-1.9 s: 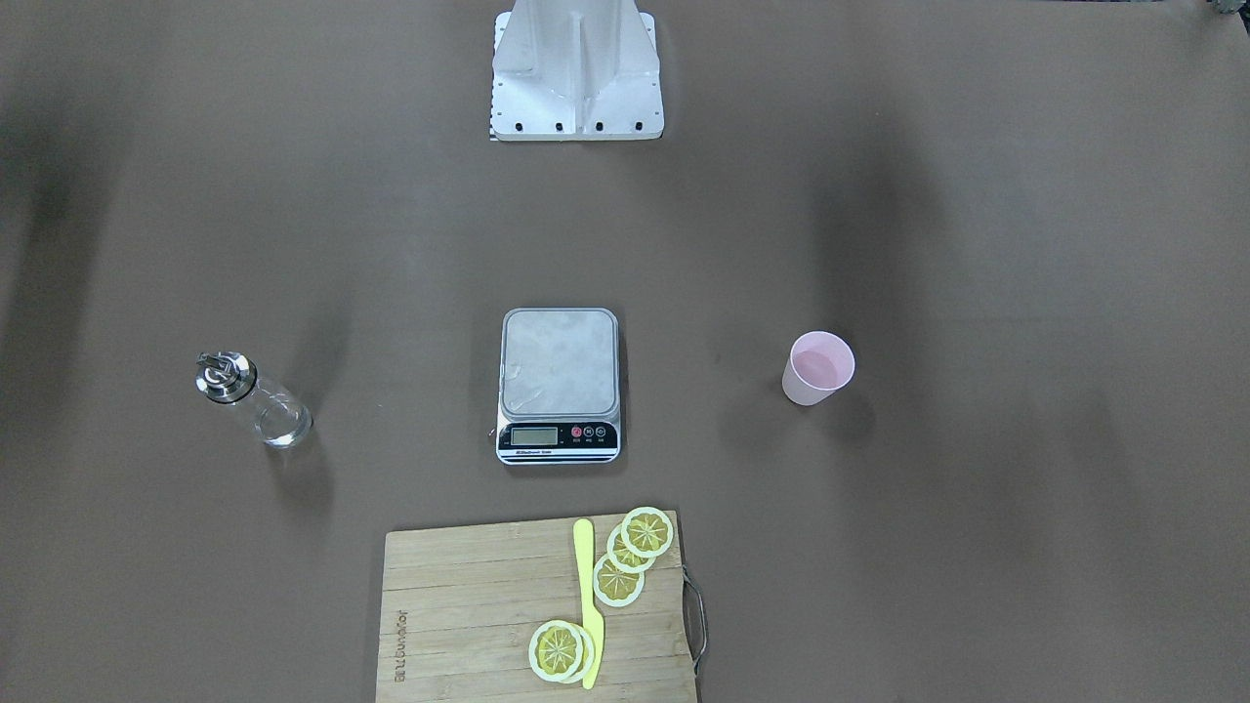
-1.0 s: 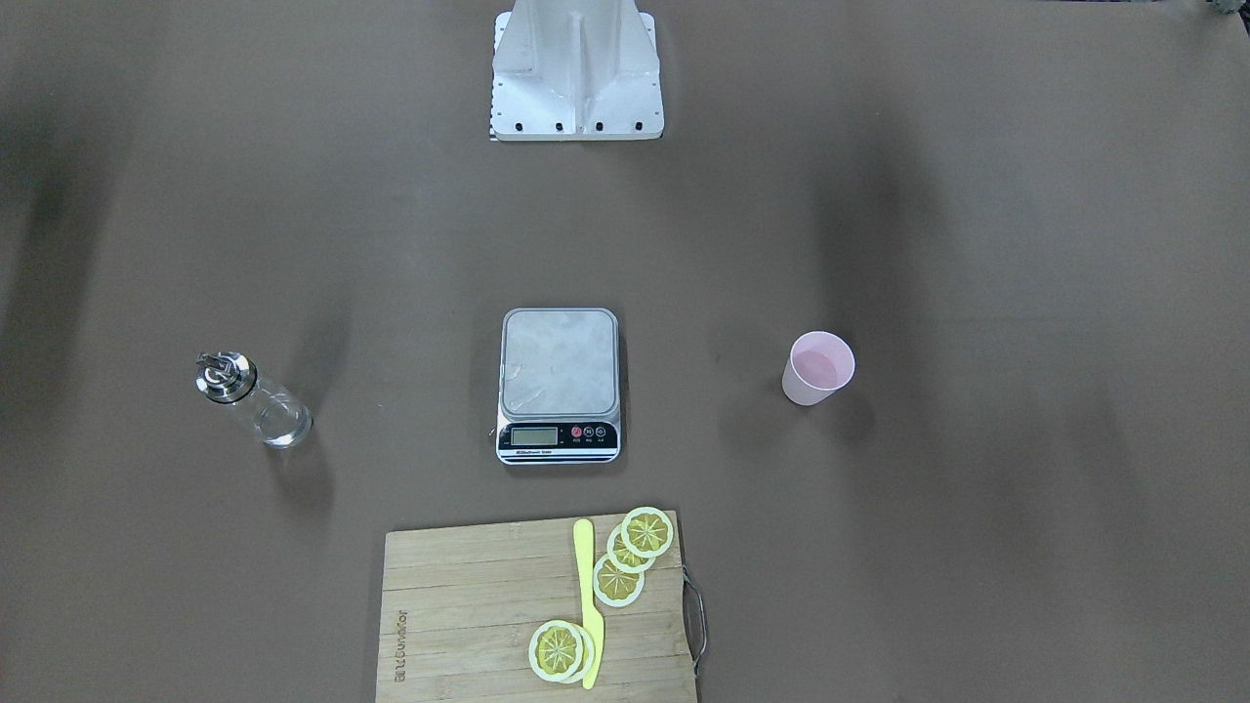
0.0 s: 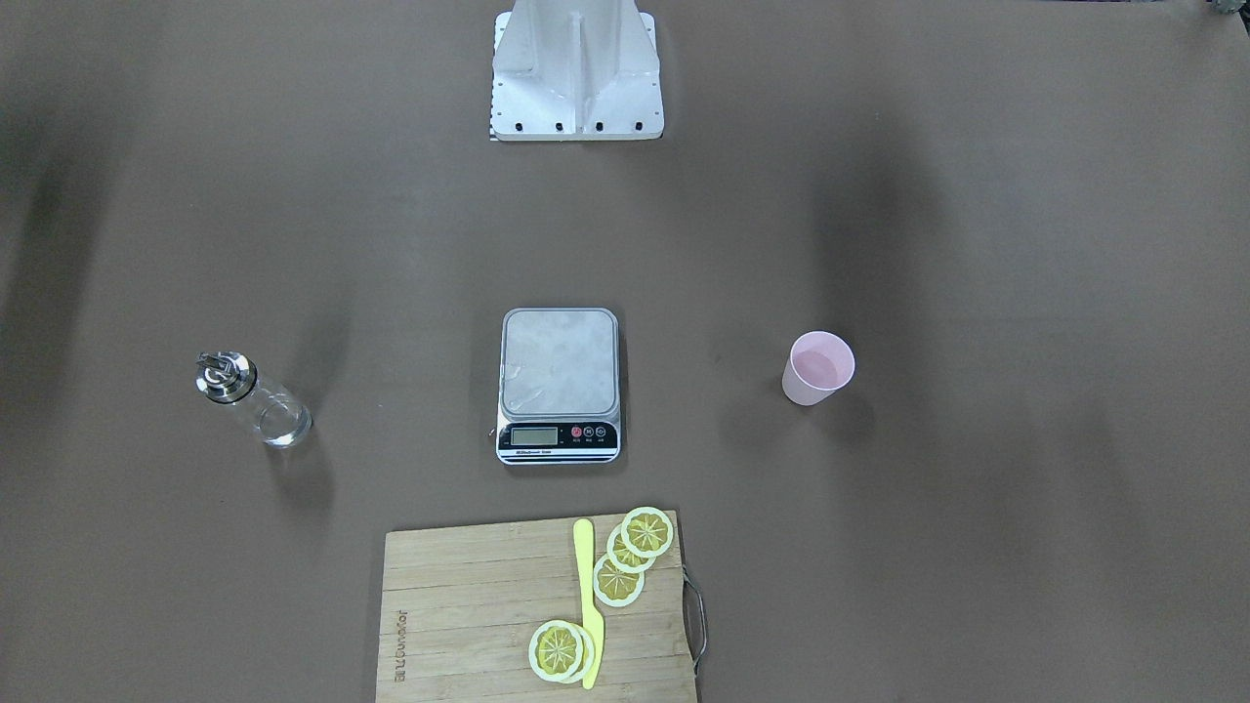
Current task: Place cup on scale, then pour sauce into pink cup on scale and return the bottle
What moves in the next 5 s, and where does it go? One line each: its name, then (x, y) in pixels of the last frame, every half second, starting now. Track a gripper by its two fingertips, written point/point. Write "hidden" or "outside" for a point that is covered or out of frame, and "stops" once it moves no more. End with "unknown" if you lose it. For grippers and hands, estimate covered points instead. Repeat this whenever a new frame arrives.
robot's left gripper: outside outside outside outside outside outside outside (1215, 239)/(1140, 244) (1012, 280)/(938, 295) (926, 327)/(859, 341) (902, 344)/(837, 359)

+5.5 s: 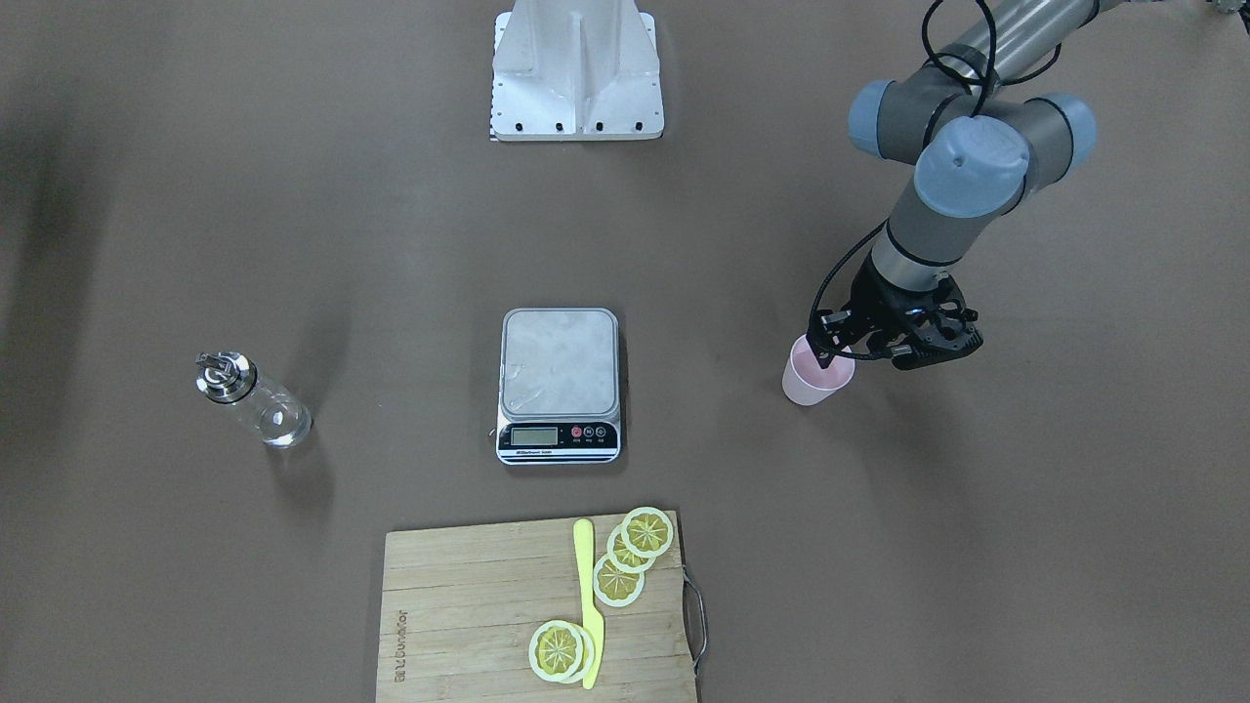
pink plastic cup: (818, 367) (814, 366) (804, 364) (729, 352) (654, 340) (583, 328) (565, 331) (554, 332) stops
robot's left gripper: (883, 351)/(828, 363) (863, 361)/(835, 367) (849, 357)/(843, 358) (829, 342)/(828, 342) (712, 330)/(710, 331) (615, 317)/(613, 318) (589, 314)/(587, 315) (585, 315)/(583, 316) (602, 300)/(561, 318) (681, 283)/(611, 306) (847, 279)/(769, 289)

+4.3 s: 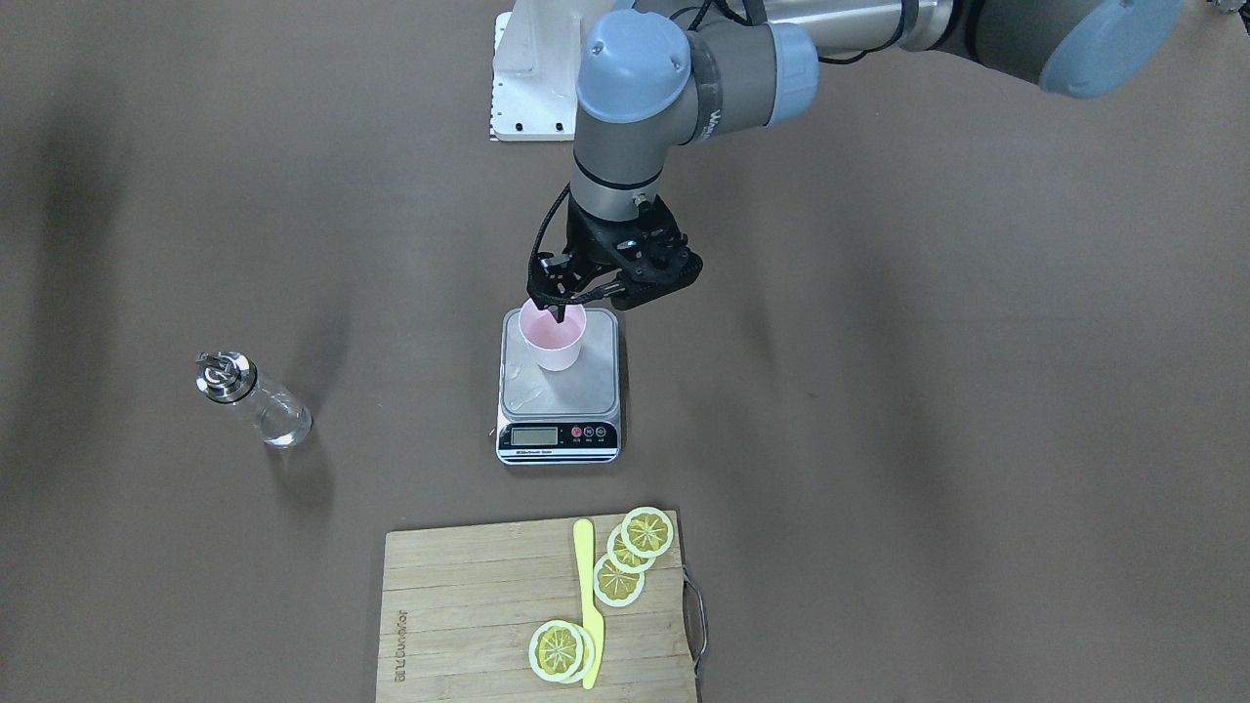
robot's left gripper: (631, 290)/(564, 316) (752, 276)/(680, 295) (968, 285)/(886, 291) outside/(1158, 307) outside outside stops
robot's right gripper: outside outside outside (82, 258)/outside (180, 275)/(93, 313) (247, 306)/(169, 339) (264, 320)/(185, 350) (295, 347)/(217, 374) (306, 366)/(228, 392) (298, 371)/(220, 398) (291, 378)/(212, 404)

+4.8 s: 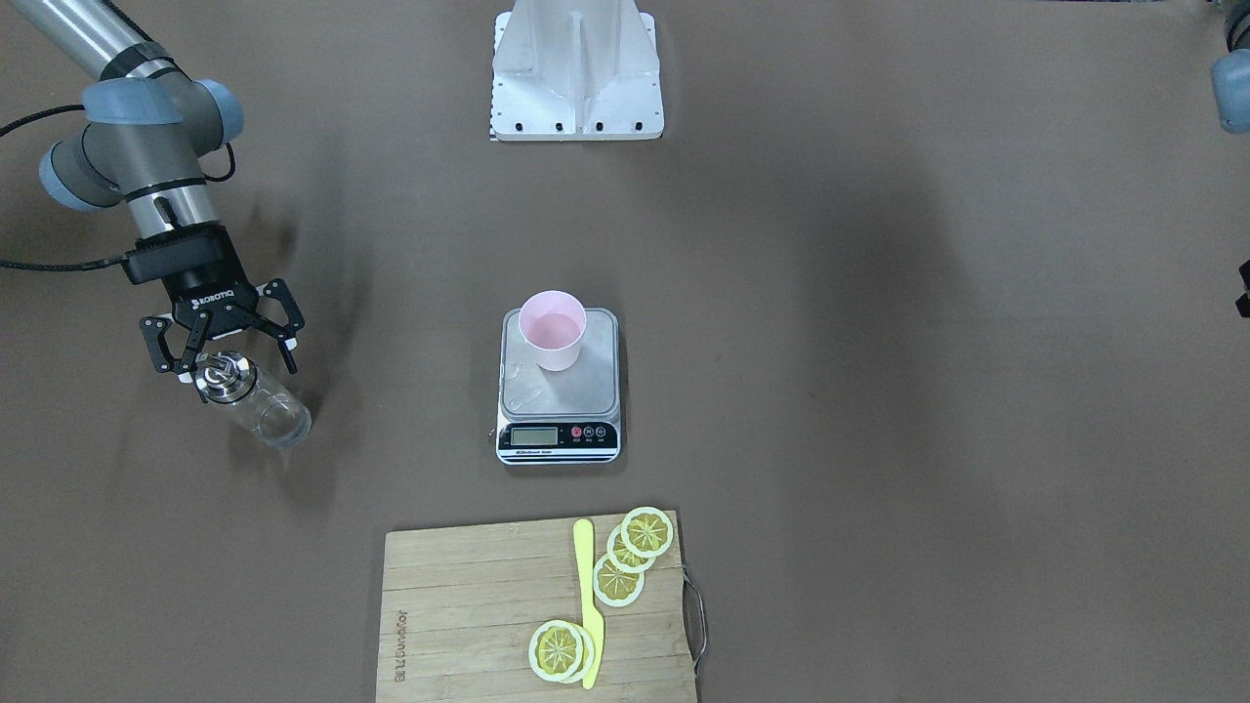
clear glass bottle with metal spout: (256, 400) (257, 401) (257, 402) (273, 385) (301, 354) (329, 324) (339, 314) (350, 304) (369, 317) (390, 333) (403, 344)
robot's right gripper: (293, 375)/(214, 401) (296, 387)/(219, 412) (290, 401)/(231, 419) (289, 405)/(227, 425) (298, 364)/(226, 378) (357, 329)/(299, 330) (356, 313)/(319, 307) (359, 309)/(336, 303) (387, 321)/(370, 316) (401, 341)/(389, 337) (405, 352)/(397, 348)

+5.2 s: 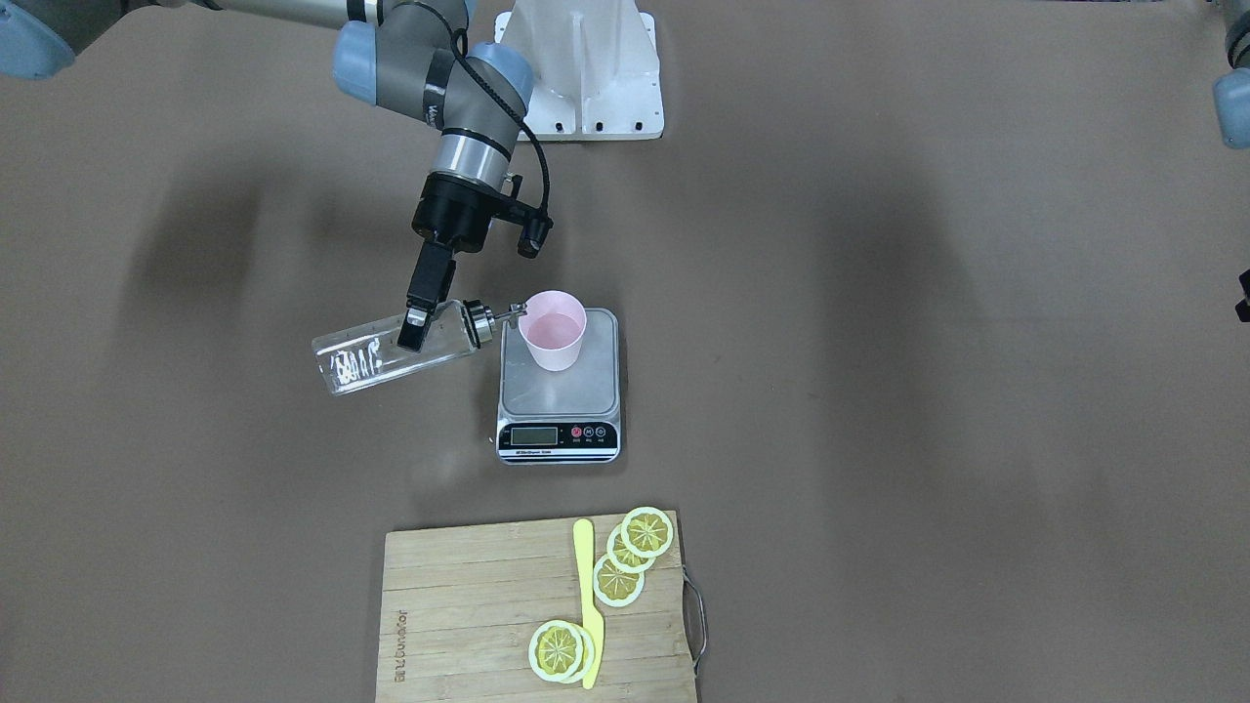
clear glass bottle with metal spout: (406, 348) (408, 348) (409, 348) (408, 353) (405, 363) (398, 374) (335, 382) (272, 391) (221, 403) (178, 417) (159, 424)
robot's right gripper: (410, 355)/(405, 351) (409, 358)/(412, 353) (407, 359)/(413, 353) (419, 360)/(418, 354) (432, 366)/(412, 362) (418, 376)/(378, 380) (338, 373)/(276, 382) (292, 385)/(222, 398) (250, 417)/(185, 432) (204, 425)/(140, 439) (192, 429)/(129, 443)

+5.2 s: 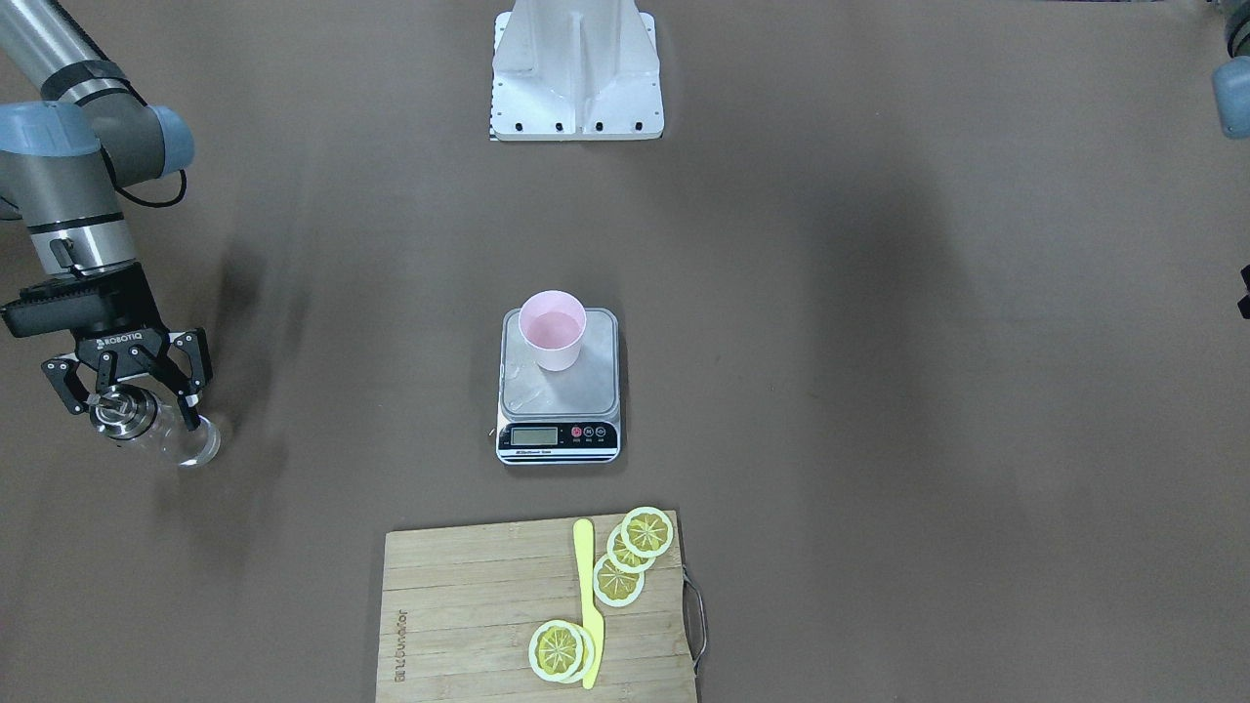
robot's right gripper: (191, 430)/(129, 443) (194, 433)/(132, 447) (197, 433)/(136, 448) (210, 424)/(123, 445) (204, 403)/(117, 425) (158, 346)/(72, 374) (8, 320)/outside outside outside outside outside

